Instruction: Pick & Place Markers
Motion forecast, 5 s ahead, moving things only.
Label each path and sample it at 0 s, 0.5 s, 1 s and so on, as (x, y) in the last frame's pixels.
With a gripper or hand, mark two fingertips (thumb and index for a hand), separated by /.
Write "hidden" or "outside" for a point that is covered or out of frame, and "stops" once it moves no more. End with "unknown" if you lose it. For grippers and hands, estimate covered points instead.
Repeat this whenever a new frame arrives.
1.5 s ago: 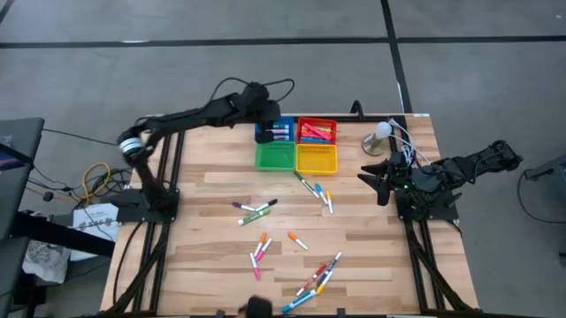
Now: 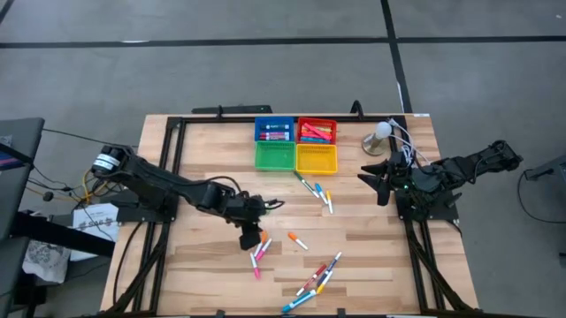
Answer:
light green marker: hidden hidden hidden hidden (257, 219) (256, 220) (246, 216) (243, 197) (247, 161) (255, 132) (266, 112)
robot's left gripper: (260, 222)/(262, 231) (253, 216)/(257, 230) (252, 216)/(256, 230) (252, 218)/(256, 231) (253, 220)/(256, 228) (252, 223)/(253, 227) (241, 223)/(241, 226) (244, 202)/(242, 206) (250, 162)/(250, 167) (254, 123)/(257, 127) (263, 107)/(266, 111)

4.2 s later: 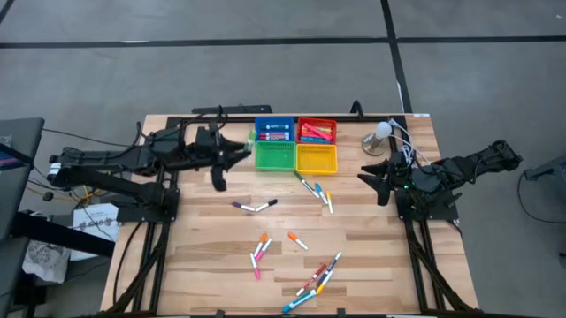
light green marker: (249, 144) (259, 124) (272, 108) (275, 107) (279, 123) (277, 125) stops
human hand: outside outside outside (240, 315)/(236, 307) (242, 314)/(242, 307) (239, 309)/(245, 299) (239, 308)/(245, 297) (239, 307)/(245, 296) outside outside outside
robot's left gripper: (250, 146)/(251, 151) (258, 112)/(261, 116) (270, 106)/(272, 111) (273, 107)/(275, 112) (275, 123)/(276, 128) (274, 127)/(275, 131) (274, 127)/(275, 131) (274, 126)/(275, 131) (274, 115)/(275, 123) (275, 108)/(278, 117) (264, 144)/(265, 154)

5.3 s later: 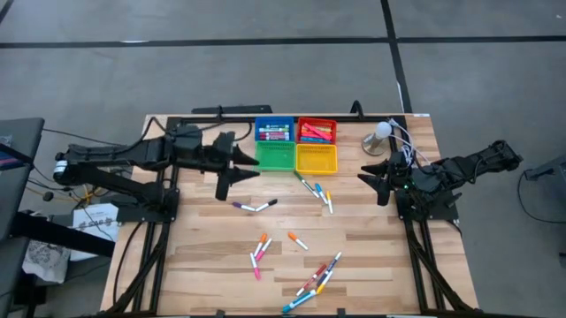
dark red marker: (311, 279) (311, 279) (311, 279) (311, 279) (311, 279) (311, 279) (311, 279) (311, 279) (311, 279) (310, 278) (297, 269)
robot's left gripper: (260, 164)/(259, 174) (262, 186)/(261, 194) (259, 196)/(259, 203) stops
robot's right gripper: (358, 175)/(361, 168) (358, 175)/(360, 168) (355, 182)/(356, 175) (340, 232)/(338, 223) (344, 258)/(341, 248) (339, 267)/(334, 258) (335, 270)/(331, 261) (335, 269)/(331, 260) (335, 270)/(331, 261) (332, 264)/(329, 259) (332, 260)/(332, 258)

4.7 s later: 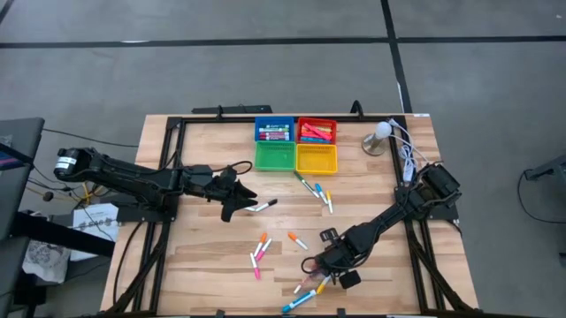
gray marker with navy cap: (326, 267) (325, 265) (325, 245) (320, 212) (315, 179) (310, 159) (314, 150) (315, 157) (316, 161) stops
dark red marker: (308, 277) (290, 263) (275, 255) (271, 254) stops
robot's right gripper: (331, 262)/(330, 259) (332, 258)/(331, 256) (333, 243)/(332, 241) (326, 214)/(325, 211) (321, 184)/(321, 181) (317, 166)/(317, 164) (315, 151)/(315, 149) (321, 162)/(321, 160) (321, 165)/(322, 163) (320, 165)/(321, 160) (308, 157)/(310, 151)

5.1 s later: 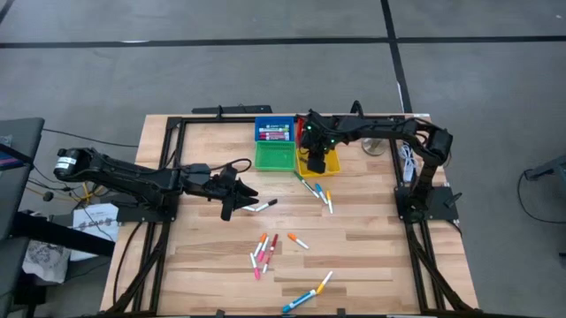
robot's right gripper: (308, 158)/(308, 153) (305, 180)/(304, 173) (304, 192)/(305, 186) (306, 189)/(308, 183) (307, 187)/(309, 182) (306, 193)/(308, 188) (306, 203)/(308, 197) (302, 195)/(305, 189) (303, 193)/(305, 187) (303, 195)/(305, 189) (304, 195)/(304, 194)

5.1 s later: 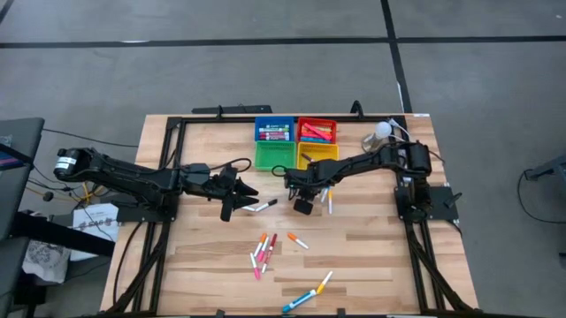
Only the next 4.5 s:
marker with dark green cap: hidden (297, 181) (304, 168) (312, 153) (318, 148) (317, 153) (314, 159) stops
robot's right gripper: (304, 195)/(304, 194) (301, 188)/(302, 187) (314, 173)/(314, 172) (316, 160)/(316, 159) (309, 139)/(310, 137) (316, 157)/(316, 155) (320, 160)/(320, 158) (319, 161)/(320, 158) (314, 159)/(315, 153) (326, 177)/(325, 172)

